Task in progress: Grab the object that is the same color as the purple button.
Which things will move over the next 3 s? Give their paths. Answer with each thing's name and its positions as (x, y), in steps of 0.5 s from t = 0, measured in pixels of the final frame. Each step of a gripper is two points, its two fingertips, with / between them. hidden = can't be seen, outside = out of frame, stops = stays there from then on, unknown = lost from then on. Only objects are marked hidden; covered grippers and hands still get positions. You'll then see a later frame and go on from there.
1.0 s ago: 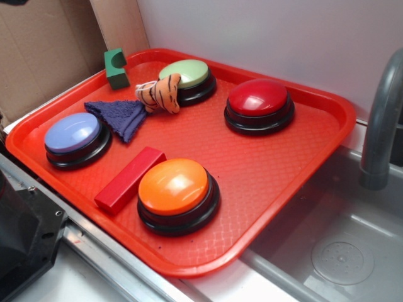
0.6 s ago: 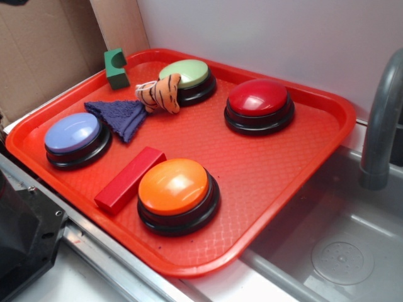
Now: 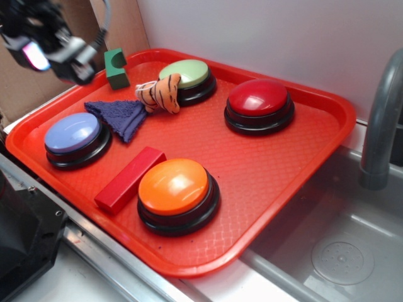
purple cloth: (120, 118) (120, 118) (120, 118) (117, 112) (115, 101) (114, 82) (112, 63)
orange striped tiger plush: (159, 94) (159, 94) (159, 94) (160, 90) (165, 90) (174, 95) (183, 101)
robot's right gripper: (51, 71)/(86, 81) (101, 101)/(134, 111) (108, 108)/(141, 120) (116, 111)/(142, 119) (130, 103)/(147, 106) (131, 101)/(147, 104) (125, 53)/(144, 53)

